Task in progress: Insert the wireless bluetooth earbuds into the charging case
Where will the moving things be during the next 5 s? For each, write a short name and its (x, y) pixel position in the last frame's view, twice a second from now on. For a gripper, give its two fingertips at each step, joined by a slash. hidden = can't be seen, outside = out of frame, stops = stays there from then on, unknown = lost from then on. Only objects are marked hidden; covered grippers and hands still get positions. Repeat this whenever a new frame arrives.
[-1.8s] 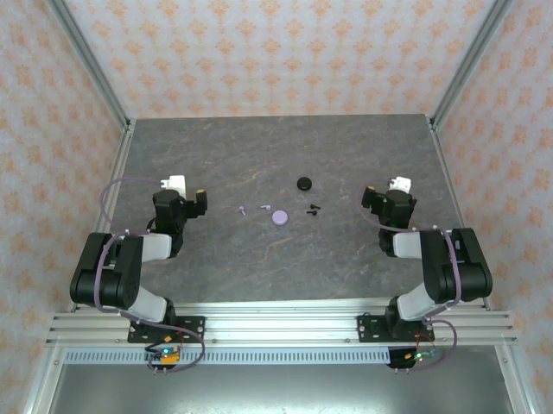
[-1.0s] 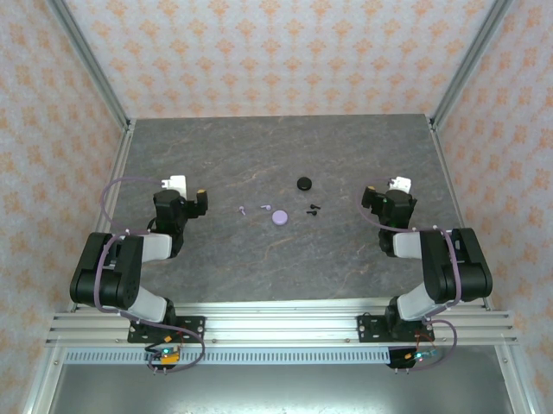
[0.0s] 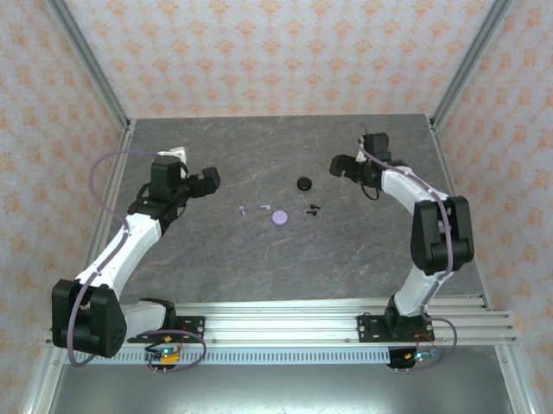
robot's left gripper: (183, 179)/(212, 173) (226, 190)/(247, 184) (267, 181)/(280, 176) (279, 183)/(291, 178) (289, 185)/(299, 180) (295, 184)/(303, 180) stops
robot's right gripper: (336, 168)/(358, 174) (314, 179)/(325, 183) (310, 182)/(317, 186) (308, 180)/(314, 183) (307, 180)/(311, 183) stops

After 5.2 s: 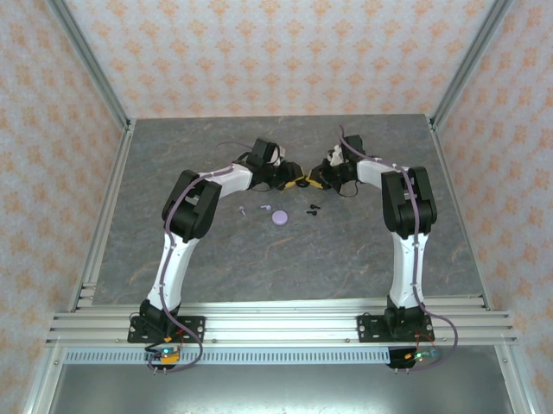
robot's right gripper: (308, 180)/(309, 182) (307, 180)/(309, 182) (308, 179)/(310, 182) (309, 183)/(314, 188) (310, 185)/(314, 188) (311, 185)/(313, 187) (310, 183)/(315, 189) (314, 186)/(318, 190) (312, 180)/(316, 183) stops

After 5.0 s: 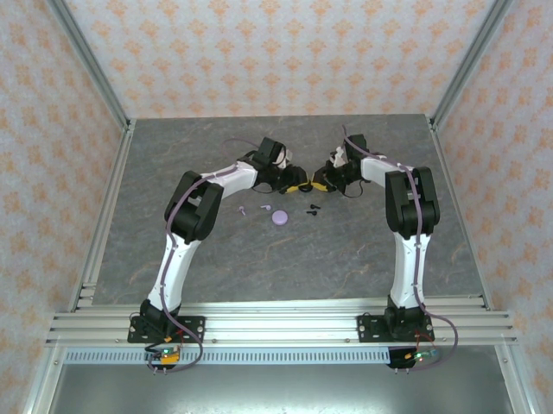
black round charging case: (306, 185) (305, 185) (305, 185) (306, 185) (300, 189) (299, 184) (297, 179) (298, 181) (297, 179) (297, 175) (298, 173)
robot's left gripper: (297, 188)/(306, 183) (299, 187)/(307, 182) (300, 186)/(306, 181) (305, 188)/(310, 185) (299, 191)/(302, 189) (293, 162)/(295, 162) (296, 177)/(298, 178) (299, 182)/(300, 184) (298, 180)/(300, 182) (298, 174)/(302, 177) (300, 173)/(303, 176)
robot's right gripper: (311, 184)/(314, 186) (311, 184)/(313, 186) (311, 182)/(313, 185) (311, 183)/(314, 186) (318, 172)/(323, 177) (313, 165)/(319, 166) (303, 172)/(308, 171) (301, 177)/(305, 175) (302, 176)/(304, 175) (302, 172)/(304, 171) (303, 171)/(305, 170)

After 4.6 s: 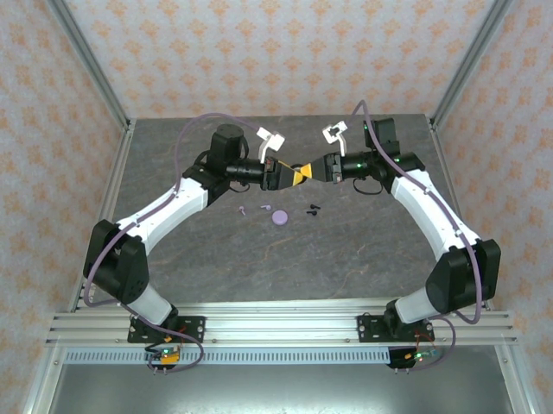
black round charging case: (297, 174) (298, 172) (298, 171) (297, 170) (292, 179) (295, 184) stops
robot's left gripper: (299, 174)/(302, 177) (299, 173)/(303, 176) (299, 171)/(303, 174) (299, 171)/(300, 172) (293, 180)/(294, 183) (296, 184)/(297, 188) (295, 190)/(297, 194) (295, 193)/(297, 196) (296, 190)/(297, 193) (294, 190)/(295, 193) (290, 189)/(291, 193)
robot's right gripper: (302, 172)/(304, 171) (303, 170)/(305, 170) (304, 169)/(306, 168) (303, 169)/(307, 167) (308, 179)/(318, 172) (301, 191)/(313, 182) (302, 185)/(315, 177) (305, 175)/(321, 169) (321, 176)/(339, 175) (312, 200)/(321, 200) (312, 204)/(319, 204)

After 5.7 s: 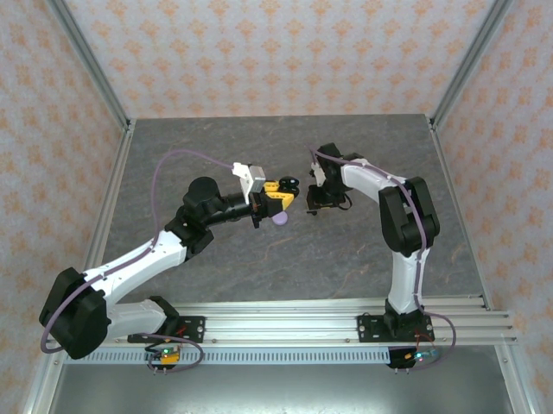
black earbud: (314, 207) (315, 207) (317, 205) (322, 204) (325, 204) (325, 204) (326, 204) (327, 204) (327, 205) (327, 206) (326, 200)
robot's right gripper: (312, 208)/(321, 207) (316, 208)/(322, 208) (316, 206)/(323, 205) (323, 203)/(331, 202) (322, 197)/(332, 197) (323, 192)/(333, 196) (324, 198)/(333, 201) (324, 202)/(332, 204) (327, 203)/(332, 204) (327, 203)/(331, 204) (326, 196)/(330, 197)

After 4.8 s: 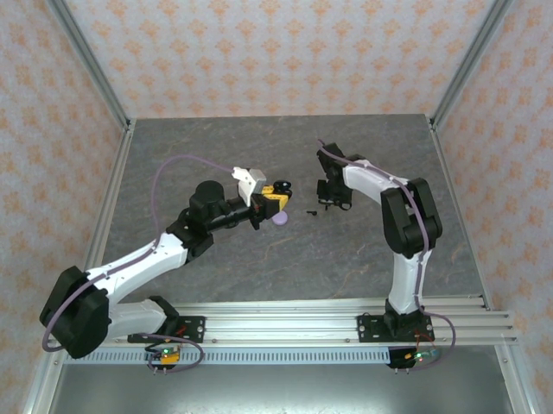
black round charging case: (282, 190) (285, 190) (287, 186) (290, 180) (293, 178) (293, 178) (293, 178) (293, 179) (293, 180) (294, 181) (284, 187)
black earbud: (327, 205) hidden hidden hidden (298, 174) (297, 176) (297, 178) (296, 179) (295, 181) (295, 183) (286, 189)
robot's left gripper: (283, 194)/(285, 196) (286, 195)/(288, 197) (289, 189)/(291, 190) (293, 183)/(296, 185) (295, 181)/(297, 183) (295, 182)/(298, 184) (296, 181)/(298, 183) (296, 182)/(298, 184) (295, 182)/(298, 184) (296, 185)/(298, 187) (286, 190)/(288, 194)
robot's right gripper: (327, 202)/(331, 203) (323, 184)/(327, 184) (314, 159)/(317, 159) (300, 162)/(303, 161) (298, 165)/(301, 164) (298, 166)/(301, 165) (298, 168)/(301, 167) (298, 172)/(301, 171) (295, 176)/(303, 174) (300, 175)/(314, 172) (317, 175)/(331, 176)

